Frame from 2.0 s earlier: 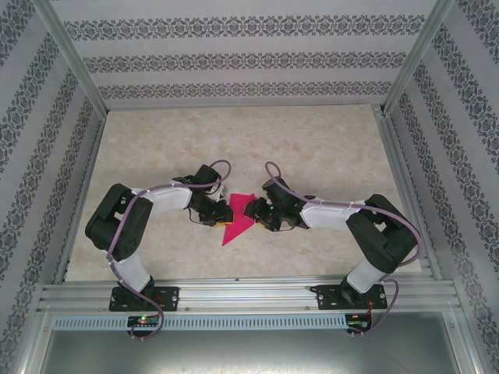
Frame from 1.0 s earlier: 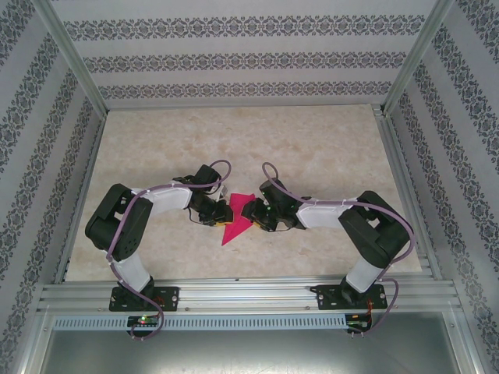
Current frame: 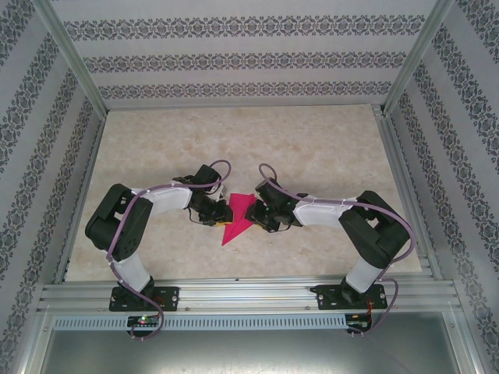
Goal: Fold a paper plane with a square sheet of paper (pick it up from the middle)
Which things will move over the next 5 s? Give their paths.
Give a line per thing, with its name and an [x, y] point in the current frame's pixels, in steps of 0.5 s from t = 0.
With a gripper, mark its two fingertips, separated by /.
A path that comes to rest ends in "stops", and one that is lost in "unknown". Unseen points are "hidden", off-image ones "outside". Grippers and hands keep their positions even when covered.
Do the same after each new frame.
pink folded paper: [239, 215] [238, 214] [234, 213] [238, 211] [246, 210] [255, 210] [241, 215] stops
robot's left gripper: [227, 224]/[232, 223] [227, 224]/[232, 223] [226, 224]/[231, 223] [224, 224]/[229, 223] [205, 209]/[212, 207] [171, 207]/[180, 203] [172, 210]/[182, 205] [207, 218]/[216, 213] [215, 220]/[225, 215] [221, 218]/[231, 213] [228, 215]/[236, 210]
robot's right gripper: [247, 219]/[255, 223] [242, 216]/[251, 221] [231, 205]/[240, 211] [231, 209]/[235, 211] [249, 190]/[250, 190] [257, 203]/[259, 201] [233, 207]/[248, 206] [239, 215]/[240, 215] [243, 220]/[244, 221] [247, 223]/[248, 224] [247, 223]/[248, 224]

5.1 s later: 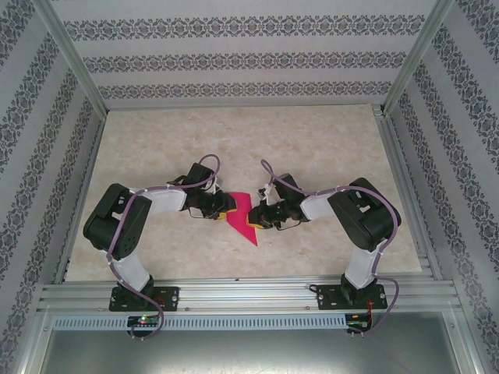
pink folded paper: [240, 215] [241, 211] [240, 209] [239, 209] [238, 209] [232, 211] [230, 211] stops
robot's left gripper: [231, 213]/[236, 209] [233, 206]/[234, 206] [232, 203]/[233, 203] [232, 204]/[233, 203] [231, 204]/[232, 203] [210, 198]/[221, 192] [203, 204]/[214, 197] [209, 210]/[218, 204] [223, 207]/[230, 202] [228, 206]/[235, 201] [229, 203]/[237, 198]
robot's right gripper: [246, 223]/[248, 224] [250, 210]/[258, 212] [238, 233]/[247, 224] [240, 226]/[245, 220] [243, 221]/[243, 221] [237, 224]/[237, 224] [234, 222]/[234, 222] stops

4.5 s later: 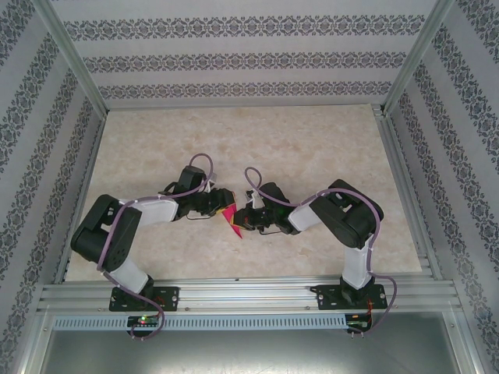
robot's right gripper: [231, 223]/[231, 223] [231, 223]/[231, 223] [231, 219]/[231, 219] [231, 218]/[231, 218] [233, 218]/[235, 219] [239, 224]/[241, 226] [238, 222]/[243, 224] [234, 225]/[236, 226] [233, 231]/[236, 232] [235, 230]/[237, 231] [233, 234]/[234, 234]

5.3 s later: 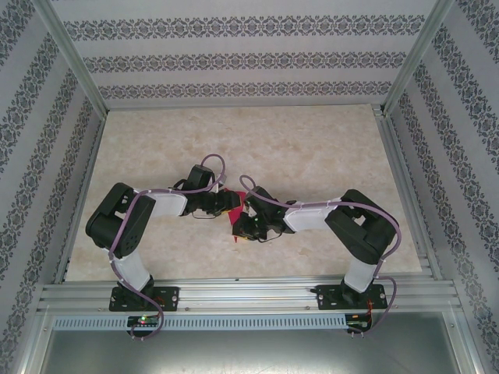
pink folded paper: [235, 210] [235, 210] [235, 209] [235, 210] [235, 211] [236, 213] [238, 216] [242, 220] stops
robot's right gripper: [234, 235]/[237, 236] [236, 236]/[237, 236] [235, 226]/[237, 227] [230, 225]/[230, 226] [229, 233]/[230, 234] [231, 239]/[232, 240] [235, 244]/[236, 244] [235, 237]/[238, 237] [239, 240]/[240, 240] stops

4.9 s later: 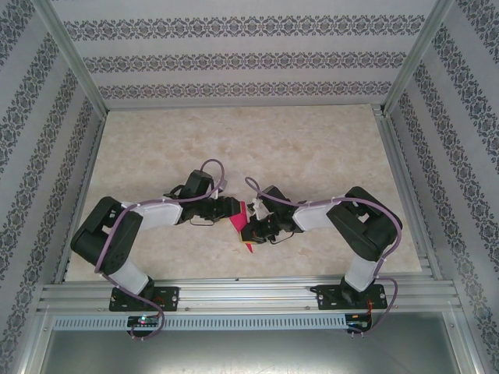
robot's left gripper: [233, 214]/[242, 211] [233, 212]/[241, 210] [221, 202]/[229, 198] [230, 195]/[236, 193] [241, 213]/[246, 211] [241, 212]/[245, 211] [241, 213]/[245, 212] [241, 214]/[246, 212] [241, 214]/[246, 212] [241, 214]/[246, 213] [241, 210]/[248, 208]
robot's right gripper: [242, 241]/[243, 241] [243, 241]/[243, 241] [244, 241]/[244, 241] [243, 240]/[244, 240] [244, 238]/[245, 238] [241, 233]/[243, 234] [245, 247]/[247, 247] [253, 253]/[255, 254] [245, 246]/[247, 247] [248, 257]/[250, 258] [267, 233]/[271, 235]

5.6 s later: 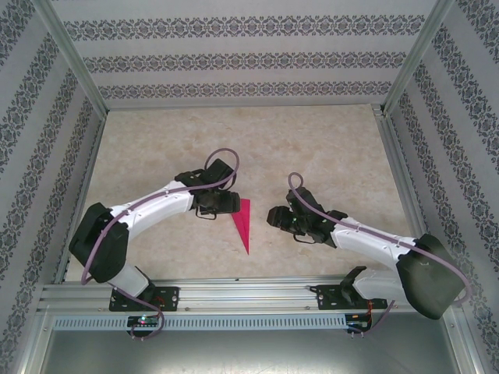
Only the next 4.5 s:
pink folded paper: [242, 220] [242, 220] [237, 221] [238, 220] [238, 220] [239, 220] [235, 222] [235, 222] [237, 215] [240, 207]
robot's left gripper: [216, 208]/[235, 207] [226, 213]/[246, 213] [213, 218]/[225, 217] [215, 216]/[223, 216] [215, 217]/[223, 216] [216, 212]/[234, 209] [213, 218]/[221, 217] [214, 219]/[221, 217] [214, 219]/[221, 217] [207, 211]/[216, 210]
robot's right gripper: [271, 217]/[281, 221] [267, 215]/[278, 220] [244, 221]/[253, 224] [236, 226]/[247, 228] [237, 226]/[248, 227] [246, 225]/[258, 226] [239, 227]/[251, 229] [234, 229]/[245, 230] [233, 233]/[243, 232] [241, 228]/[243, 228]

